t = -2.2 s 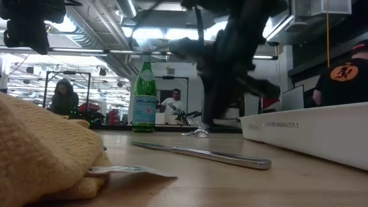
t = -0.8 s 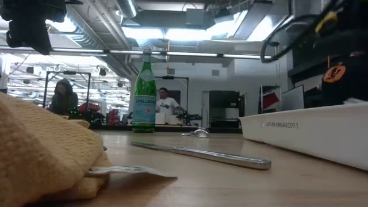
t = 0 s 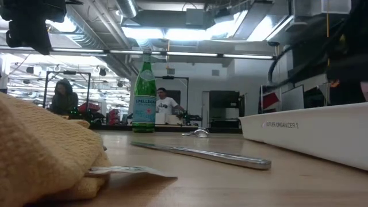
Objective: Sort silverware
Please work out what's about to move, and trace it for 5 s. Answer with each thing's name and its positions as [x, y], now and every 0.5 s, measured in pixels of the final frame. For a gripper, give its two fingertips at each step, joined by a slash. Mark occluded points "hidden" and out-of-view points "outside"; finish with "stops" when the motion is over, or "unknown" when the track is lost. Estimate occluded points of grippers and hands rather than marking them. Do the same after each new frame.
silver table knife: [206, 155] [206, 155] [206, 155] [206, 155] [203, 155] [201, 155] [210, 153] [213, 150] [209, 150] stops
robot's right gripper: outside [335, 54]/[351, 57] [178, 67]/[193, 79] [169, 128]/[182, 134] [167, 147]/[179, 150] [170, 149]/[182, 150] [189, 150]/[200, 151] [200, 147]/[202, 147] [191, 146]/[193, 146] [189, 147]/[198, 149] [184, 140]/[196, 142]

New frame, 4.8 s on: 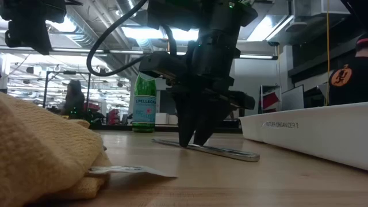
robot's right gripper: [187, 147]/[199, 148] [178, 133]/[191, 135] [179, 136]/[191, 138] [191, 155]/[203, 155] [195, 154]/[196, 154] [187, 129]/[189, 129] [183, 109]/[187, 110] [189, 136]/[203, 137] [179, 144]/[192, 144] [189, 148]/[201, 147] [188, 148]/[197, 148]

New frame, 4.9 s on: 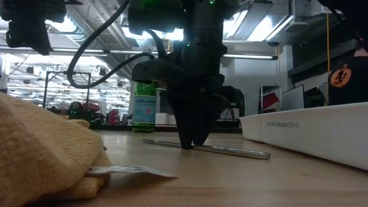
silver table knife: [208, 148] [209, 148] [203, 140] [207, 114] [198, 122] [178, 151] stops
robot's right gripper: [187, 148]/[199, 148] [190, 148]/[194, 148] [183, 136]/[188, 137] [195, 101]/[199, 102] [203, 65]/[207, 67] [140, 66]/[146, 70] [155, 118]/[167, 123] [148, 125]/[159, 128] [145, 135]/[156, 136] [155, 153]/[165, 151] [160, 153]/[163, 153]

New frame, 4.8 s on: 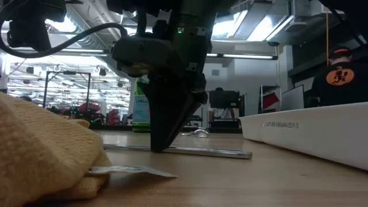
silver table knife: [177, 151] [177, 151] [184, 148] [187, 145] stops
robot's left gripper: [48, 54]/[49, 49] [48, 54]/[49, 49] [48, 54]/[49, 49] [48, 54]/[49, 49] [85, 54]/[87, 46] [75, 96]/[81, 89] [87, 111]/[94, 103] [94, 129]/[101, 121] [95, 132]/[102, 125] [95, 132]/[102, 125] [101, 129]/[108, 121]
robot's right gripper: [159, 153]/[163, 152] [160, 154]/[164, 153] [168, 142]/[171, 142] [175, 141]/[179, 141] [172, 139]/[176, 140] stops

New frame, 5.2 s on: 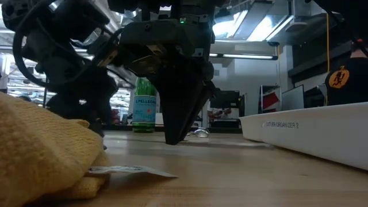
silver table knife: [189, 143] [188, 145] [189, 144] [192, 144] [198, 144] [207, 140] [221, 127] [230, 115] [247, 18] [274, 39] [298, 56]
robot's left gripper: [104, 135]/[112, 126] [98, 141]/[106, 133] [107, 136]/[115, 128] [116, 140]/[123, 130] [121, 134]/[122, 131] [122, 131]/[124, 130] [144, 100]/[144, 98] [150, 80]/[150, 80] [144, 31]/[144, 31] [187, 34]/[187, 34] [224, 37]/[224, 37]
robot's right gripper: [171, 139]/[175, 139] [172, 139]/[176, 139] [172, 139]/[176, 139] [174, 138]/[178, 138] [177, 138]/[180, 138] [172, 138]/[180, 139] [187, 84]/[194, 89] [195, 44]/[201, 51] [209, 21]/[214, 30] [244, 20]/[248, 27] outside/[280, 5]

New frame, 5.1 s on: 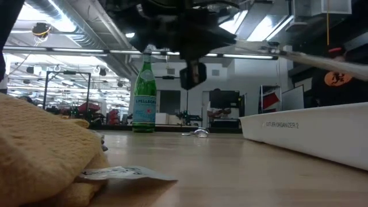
silver table knife: [302, 59] [313, 67] [313, 72] [316, 65] [317, 65] [321, 60] [325, 55] [329, 53] [330, 60] [327, 71] [324, 81]
robot's left gripper: [231, 38]/[231, 38] [251, 39]/[251, 39] [252, 34]/[252, 34] [254, 26]/[254, 26] [254, 25]/[254, 25] [255, 20]/[255, 20] [260, 8]/[260, 8] [262, 5]/[262, 5] [269, 20]/[267, 16] [240, 50]/[239, 40] [218, 68]/[217, 59]
robot's right gripper: outside outside outside/[336, 1] [279, 23]/[288, 26] [282, 12]/[291, 20] [264, 16]/[273, 23] [256, 19]/[265, 25] [269, 45]/[275, 48] [273, 48]/[274, 49] [285, 51]/[285, 52] [277, 62]/[278, 62]

